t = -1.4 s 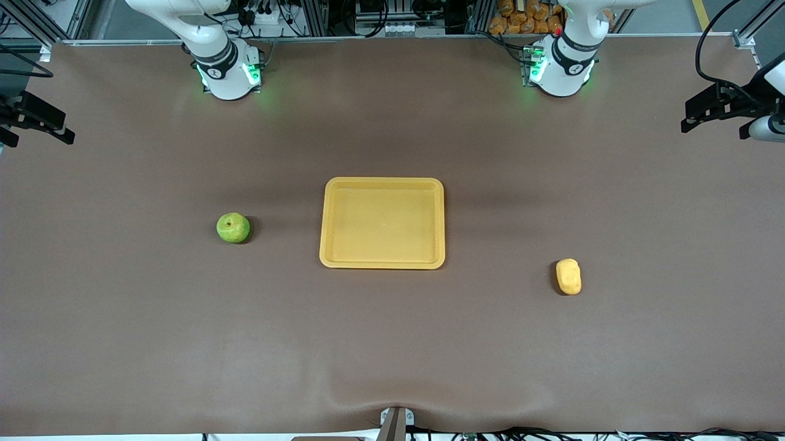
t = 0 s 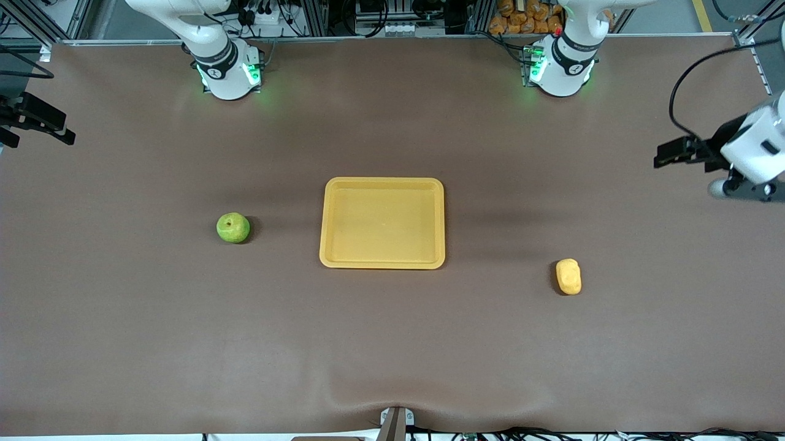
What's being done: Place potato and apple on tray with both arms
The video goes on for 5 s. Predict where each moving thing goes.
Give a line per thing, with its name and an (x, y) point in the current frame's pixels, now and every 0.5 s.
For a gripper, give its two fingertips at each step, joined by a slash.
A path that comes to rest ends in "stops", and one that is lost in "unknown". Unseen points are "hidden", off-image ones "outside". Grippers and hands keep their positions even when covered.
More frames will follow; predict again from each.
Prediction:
yellow potato: (568, 276) (568, 276) (568, 276) (568, 276) (568, 276) (568, 276) (568, 276) (568, 276) (572, 277) (573, 283) (551, 274)
robot's left gripper: (659, 169)/(707, 172) (632, 220)/(675, 219) (610, 242)/(649, 241) (587, 252)/(623, 250) (585, 260)/(623, 258) (585, 275)/(621, 270) (572, 280)/(604, 273) (561, 277)/(593, 271) (563, 281)/(585, 276) (565, 287)/(584, 282) (560, 286)/(579, 281)
robot's right gripper: (21, 144)/(73, 141) (28, 149)/(79, 147) (26, 151)/(76, 149) (28, 156)/(77, 155) (41, 166)/(88, 165) (48, 173)/(93, 172) (68, 187)/(111, 186) (84, 198)/(125, 197) (109, 214)/(148, 213) (137, 222)/(173, 221) (161, 226)/(195, 226)

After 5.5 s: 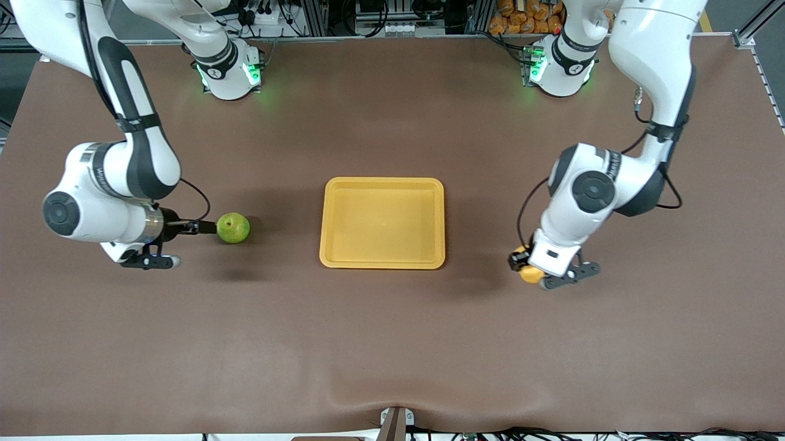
green apple: (233, 228) (233, 228) (233, 228) (234, 228) (231, 226) (224, 224) (238, 224) (256, 223) (299, 220) (337, 221) (343, 223)
yellow potato: (529, 266) (467, 249) hidden hidden (424, 226) stops
robot's left gripper: (520, 270)/(540, 263) (459, 252)/(480, 248) (422, 239)/(443, 236) (408, 230)/(428, 228) (413, 229)/(433, 227) (414, 228)/(433, 227) (414, 229)/(435, 227) (410, 231)/(442, 228) (453, 251)/(492, 241) (547, 280)/(588, 266) (606, 255)/(650, 245)
robot's right gripper: (182, 229)/(214, 229) (197, 228)/(228, 228) (211, 227)/(242, 227) (218, 228)/(247, 229) (220, 226)/(246, 227) (210, 224)/(238, 226) (223, 223)/(251, 227) (238, 222)/(266, 227) (285, 215)/(314, 223) (323, 216)/(350, 225) (330, 218)/(357, 227)

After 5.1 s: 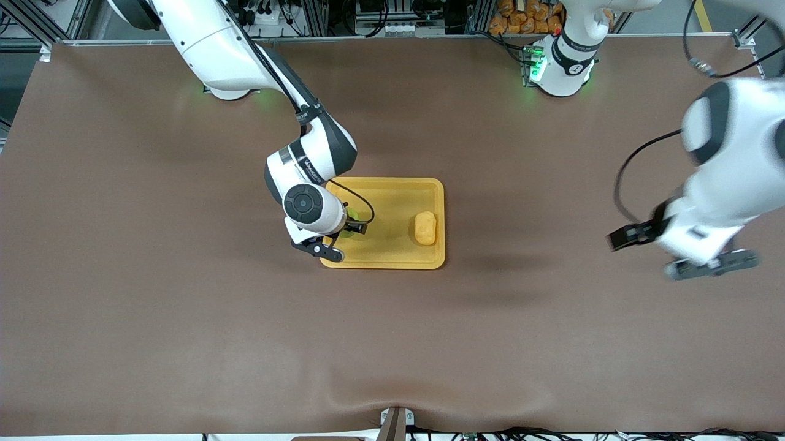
robot's left gripper: (618, 249)/(663, 241) (637, 201)/(684, 199) (634, 166)/(683, 169) (651, 157)/(703, 163) (652, 153)/(703, 160) (659, 153)/(712, 159) (662, 158)/(715, 161) (655, 161)/(708, 165) (658, 162)/(712, 165) stops
robot's right gripper: (330, 218)/(357, 227) (330, 219)/(356, 228) (328, 219)/(357, 229) (327, 222)/(357, 232) (307, 224)/(339, 237) (273, 233)/(308, 250) (220, 230)/(257, 251) (174, 221)/(209, 245) (88, 190)/(132, 204) (37, 152)/(92, 152) (13, 142)/(66, 137)

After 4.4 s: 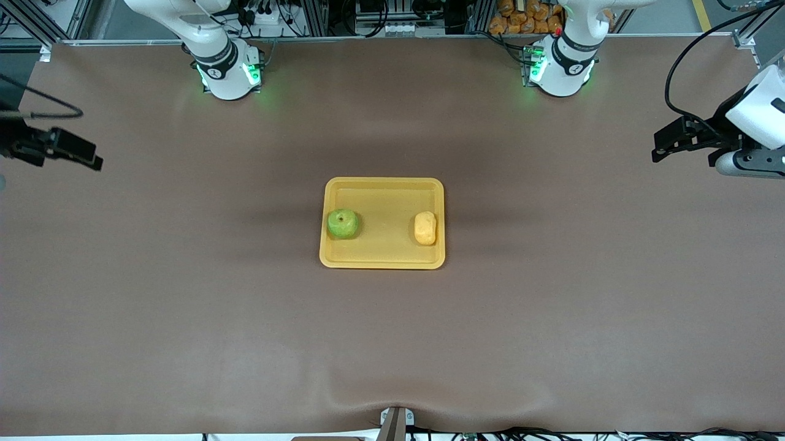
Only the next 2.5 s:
robot's right gripper: (47, 161)/(100, 164) (12, 144)/(66, 139) (24, 135)/(77, 129) (15, 132)/(70, 126) (4, 131)/(61, 125) (4, 131)/(61, 125)

